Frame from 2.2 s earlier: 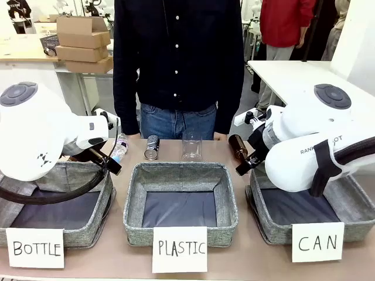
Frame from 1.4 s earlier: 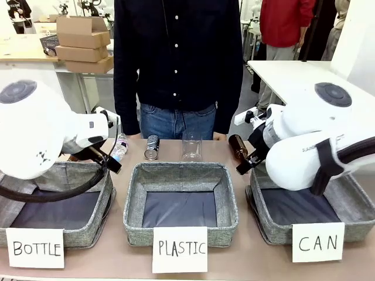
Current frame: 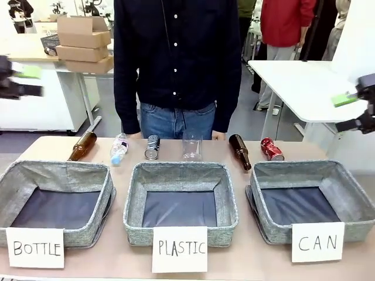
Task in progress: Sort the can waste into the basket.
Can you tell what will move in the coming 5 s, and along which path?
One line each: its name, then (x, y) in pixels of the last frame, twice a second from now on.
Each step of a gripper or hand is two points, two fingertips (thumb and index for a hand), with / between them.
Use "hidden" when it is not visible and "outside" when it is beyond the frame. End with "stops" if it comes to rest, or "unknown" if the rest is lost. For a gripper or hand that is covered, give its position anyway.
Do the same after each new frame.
clear water bottle with blue cap: (119, 149) (119, 149) (118, 150) (129, 138) hidden hidden hidden (175, 208) stops
hand on the left: (141, 141)/(135, 146) (143, 123)/(138, 130) (131, 140)/(117, 145) (139, 134)/(121, 140) outside outside outside (160, 104)/(157, 111) (146, 126)/(142, 132) (137, 140)/(132, 145) (125, 129)/(115, 130)
hand on the right: (213, 140)/(218, 146) (212, 140)/(217, 146) (212, 139)/(217, 145) (211, 139)/(217, 145) (211, 139)/(217, 145) (212, 139)/(217, 145) (212, 139)/(217, 144) (212, 139)/(217, 143) (207, 138)/(213, 142) (206, 139)/(211, 142) (210, 139)/(215, 144)
robot's left gripper: (43, 78)/(45, 92) (14, 72)/(21, 94) stops
robot's right gripper: (334, 128)/(329, 103) (349, 127)/(351, 93) (349, 130)/(349, 96) (350, 130)/(350, 97) (350, 130)/(350, 97) (323, 125)/(312, 100) (293, 134)/(270, 131) (301, 137)/(277, 132) (291, 140)/(269, 138) (279, 149)/(259, 148) (279, 147)/(258, 146)

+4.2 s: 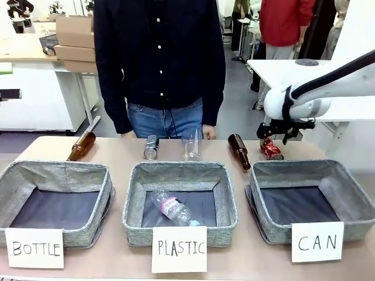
brown glass bottle: (82, 148) (82, 148) (82, 148) hidden hidden hidden (130, 22) (80, 140) (47, 212) (40, 213) (40, 213)
dented red soda can: (272, 149) (272, 149) (272, 149) (276, 144) (281, 139) (295, 138) (346, 150) (346, 160) (339, 182) (315, 214) (293, 203)
hand on the left: (137, 140)/(132, 145) (138, 140)/(132, 145) (116, 121)/(103, 120) outside outside outside (144, 26)/(124, 38) (100, 121)/(78, 133) (93, 166)/(75, 175) (132, 140)/(127, 145) (131, 140)/(126, 145)
hand on the right: (204, 138)/(210, 141) (207, 139)/(212, 142) (212, 139)/(217, 145) (212, 139)/(217, 145) (212, 139)/(217, 145) (212, 139)/(217, 145) (211, 139)/(216, 145) (210, 139)/(215, 142) (207, 139)/(213, 142) (202, 138)/(207, 142) (200, 137)/(205, 140)
robot's right gripper: (285, 143)/(264, 143) (279, 149)/(258, 148) (275, 148)/(262, 148) (274, 149)/(266, 149) (278, 147)/(266, 146) (292, 128)/(279, 127) (329, 149)/(319, 148) (331, 159)/(323, 160) (332, 157)/(320, 157) (332, 156)/(318, 156) (314, 126)/(311, 107)

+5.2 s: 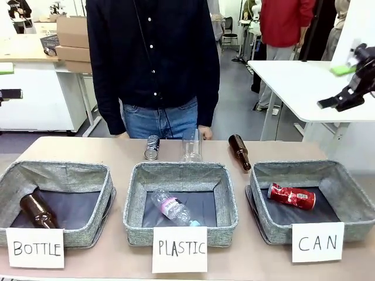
clear water bottle with blue cap: (174, 208) (174, 208) (174, 208) (174, 208) (174, 208) (174, 208) (172, 208) (161, 208) (150, 208) (146, 208) (146, 208)
large transparent plastic bottle: (192, 148) (192, 148) (192, 148) (194, 118) (196, 9) hidden (195, 147) (190, 173) (184, 199) (183, 204) (183, 204)
hand on the left: (129, 140)/(124, 146) (138, 140)/(132, 145) (145, 139)/(140, 145) (146, 139)/(141, 145) (146, 139)/(141, 145) (146, 139)/(141, 144) (145, 139)/(140, 144) (143, 139)/(138, 144) (141, 140)/(136, 145) (132, 140)/(127, 145) (132, 140)/(127, 145)
hand on the right: (199, 138)/(205, 140) (206, 138)/(210, 142) (192, 126)/(211, 146) (184, 109)/(206, 124) (190, 5)/(207, 27) outside (197, 127)/(216, 151) (202, 132)/(215, 146) (207, 137)/(214, 141) (208, 138)/(212, 142) (206, 139)/(211, 142)
robot's left gripper: (14, 70)/(21, 92) (14, 70)/(22, 92) (14, 70)/(22, 92) (17, 73)/(23, 94) (96, 111)/(78, 118) (105, 113)/(87, 120) (104, 113)/(86, 121) (104, 114)/(86, 121) (136, 125)/(117, 131) (159, 146)/(140, 146) (158, 146)/(149, 146)

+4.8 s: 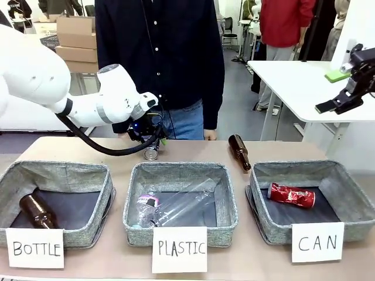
black Pepsi can: (152, 148) (152, 148) (146, 139) (135, 129) (112, 114) (144, 122) (190, 143) (260, 174) (297, 175) (304, 175) (298, 190)
hand on the left: (130, 140)/(125, 145) (135, 140)/(129, 145) (142, 140)/(137, 145) (147, 139)/(142, 145) (148, 139)/(143, 145) (147, 140)/(142, 145) (146, 139)/(141, 145) (145, 139)/(140, 144) outside (146, 140)/(141, 145) outside
hand on the right: (205, 139)/(210, 142) (207, 139)/(212, 142) (225, 134)/(236, 140) (238, 135)/(254, 142) (231, 154)/(249, 155) outside outside outside outside outside outside
robot's left gripper: (163, 143)/(144, 144) (158, 144)/(144, 144) (155, 145)/(145, 145) (147, 124)/(138, 127) (104, 114)/(100, 118) (122, 109)/(116, 114) (214, 145)/(207, 144) (273, 184)/(266, 177) (320, 170)/(311, 162) (317, 171)/(307, 162) (316, 174)/(297, 158)
robot's right gripper: (318, 109)/(326, 79) (318, 109)/(326, 79) (318, 109)/(326, 79) (319, 109)/(327, 79) (319, 109)/(327, 79) (328, 104)/(336, 76) outside outside stops

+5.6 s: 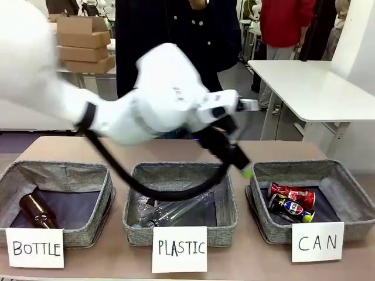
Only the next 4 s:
brown glass bottle: hidden hidden hidden hidden hidden (99, 136) (67, 205) stops
hand on the left: outside (147, 140)/(142, 146) (147, 139)/(142, 144) outside outside (114, 135)/(94, 155) (92, 166)/(78, 175) (118, 134)/(112, 139) (131, 140)/(125, 146)
robot's left gripper: (253, 175)/(234, 163) (159, 140)/(142, 141) (58, 119)/(70, 131) (66, 128)/(75, 138) stops
robot's right gripper: outside (329, 112)/(327, 94) (274, 109)/(279, 69) (272, 116)/(275, 82) stops

